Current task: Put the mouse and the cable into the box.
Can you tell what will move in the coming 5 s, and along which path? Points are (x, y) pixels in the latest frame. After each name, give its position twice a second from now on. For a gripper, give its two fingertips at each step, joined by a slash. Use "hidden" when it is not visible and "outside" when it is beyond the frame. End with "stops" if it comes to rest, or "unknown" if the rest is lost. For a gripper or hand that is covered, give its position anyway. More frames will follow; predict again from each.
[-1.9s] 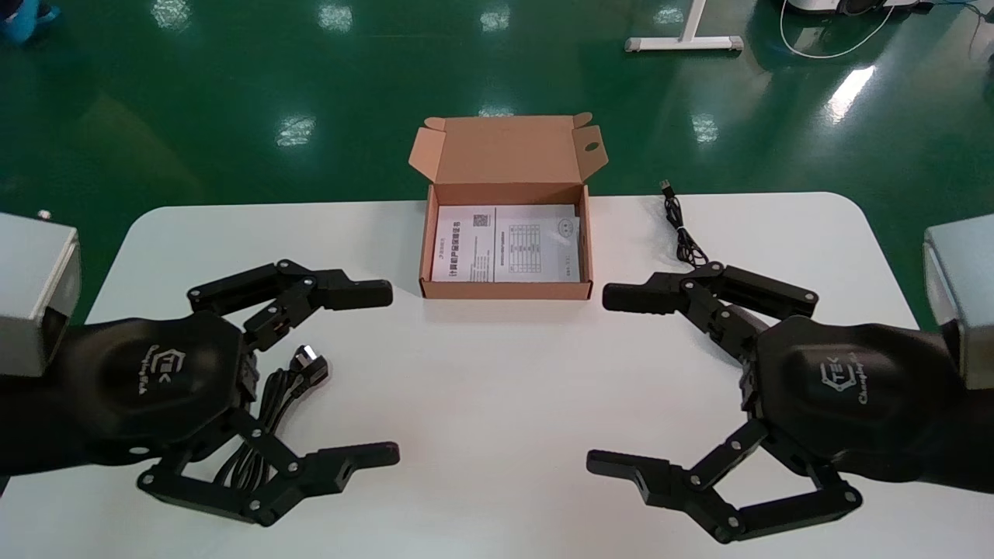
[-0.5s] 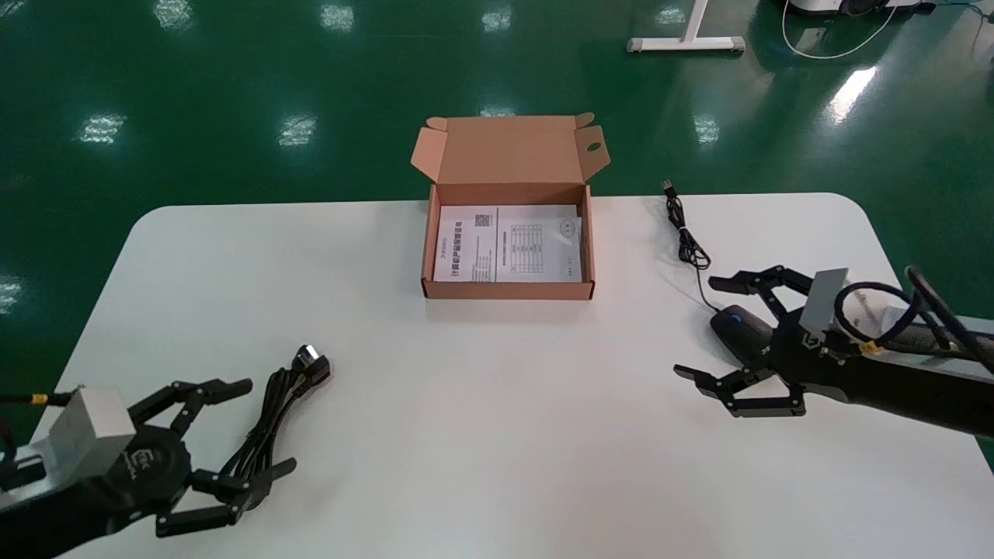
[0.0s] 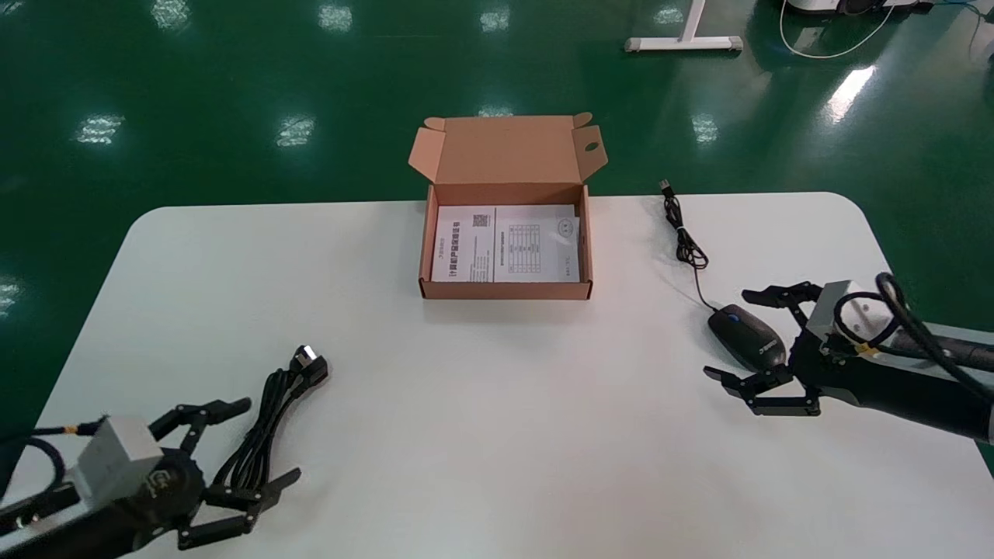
black wired mouse: (745, 337) (745, 337) (745, 337) (745, 337) (746, 336) (747, 334) (749, 331) (749, 331) (753, 317) (778, 248) (749, 200)
bundled black power cable: (270, 424) (270, 424) (270, 424) (270, 424) (270, 424) (270, 424) (270, 424) (273, 424) (288, 405) (312, 302) (330, 235)
robot's left gripper: (282, 470)/(245, 413) (269, 481)/(228, 430) (275, 489)/(232, 441) (279, 494)/(237, 446) (280, 495)/(238, 447) (277, 499)/(237, 450) (277, 500)/(238, 451) (276, 494)/(243, 452) (277, 476)/(259, 454) (293, 352)/(285, 344) (312, 242)/(305, 234)
robot's right gripper: (711, 355)/(742, 297) (730, 354)/(764, 303) (734, 350)/(771, 304) (738, 354)/(776, 311) (742, 355)/(779, 313) (741, 352)/(774, 315) (742, 345)/(765, 320) (743, 344)/(763, 321) (743, 342)/(764, 320) (765, 269)/(790, 246) (796, 122)/(831, 95)

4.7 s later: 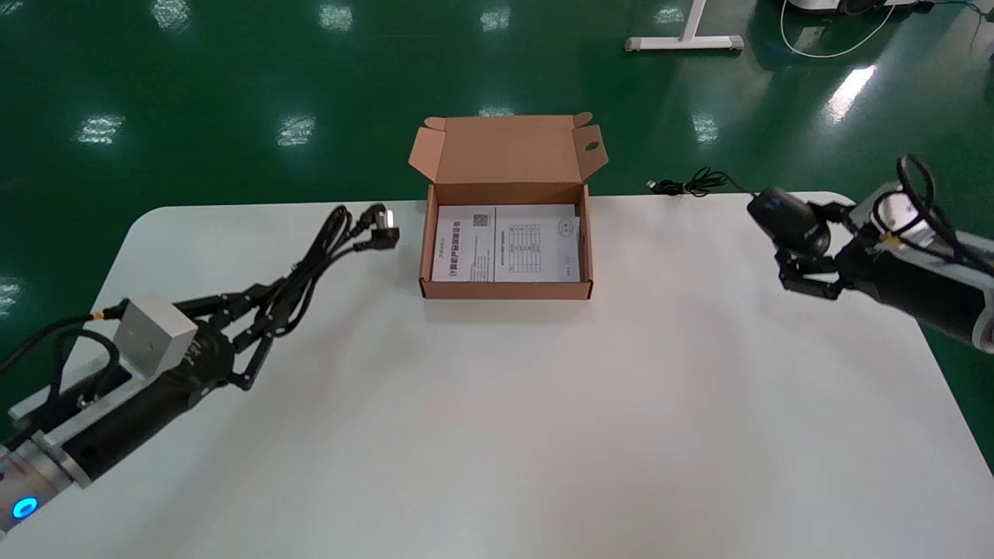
black wired mouse: (787, 220) (724, 186) (660, 152) (602, 157) (553, 219) (546, 223) (539, 227) (535, 235) (534, 246) stops
bundled black power cable: (321, 261) (335, 218) (349, 176) (359, 151) (363, 154) (372, 165) (380, 177) (407, 182) (447, 183) (502, 196) (518, 211)
robot's left gripper: (298, 294)/(291, 287) (319, 223)/(312, 216) (319, 193)/(311, 185) (327, 185)/(320, 177) (331, 195)/(325, 187) (336, 212)/(330, 204) (349, 213)/(343, 205) (362, 221)/(357, 212) (410, 213)/(406, 205) (468, 216)/(464, 208) (488, 225)/(485, 217)
robot's right gripper: (785, 208)/(814, 185) (776, 92)/(811, 62) (672, 113)/(698, 80) (589, 187)/(608, 154) (546, 230)/(560, 199) (530, 242)/(544, 213) (539, 241)/(554, 214) (540, 243)/(557, 211) (603, 215)/(633, 172) (626, 210)/(662, 161) (626, 210)/(663, 161)

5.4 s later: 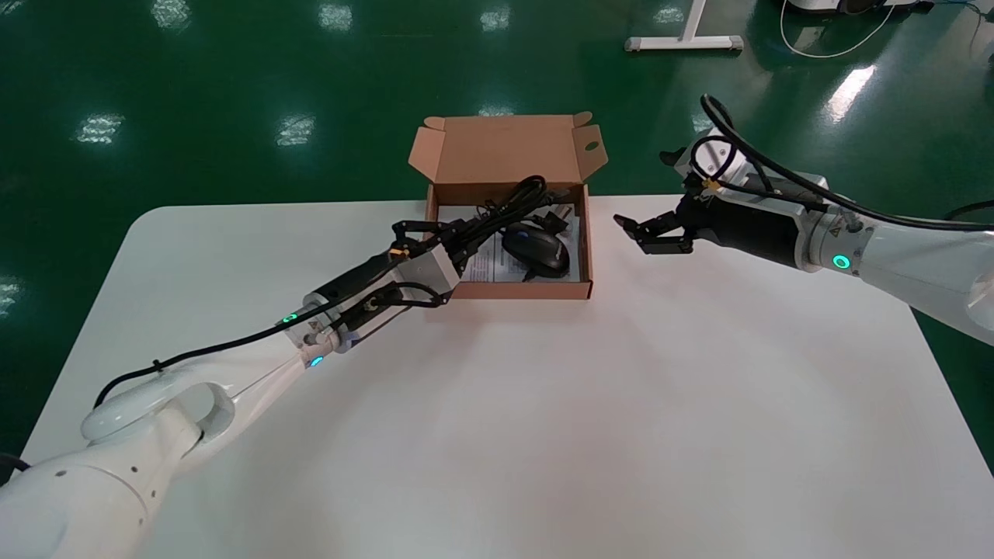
black wired mouse: (534, 250) (514, 256) stops
bundled black power cable: (508, 219) (495, 233) stops
robot's left gripper: (481, 230)/(478, 223) (480, 231)/(475, 220) (481, 239)/(470, 211) (477, 193)/(444, 145) (434, 152)/(384, 94) (405, 152)/(352, 80) (397, 224)/(357, 133) (389, 392)/(378, 272) (382, 478)/(384, 340) (382, 461)/(382, 328) (382, 455)/(381, 323)
robot's right gripper: (626, 210)/(663, 161) (625, 205)/(663, 157) (630, 146)/(679, 108) (633, 136)/(684, 101) (652, 108)/(707, 71) (660, 107)/(714, 60) (644, 172)/(687, 106) (617, 343)/(638, 238) (612, 469)/(617, 332) (612, 443)/(620, 314) (613, 433)/(622, 307)

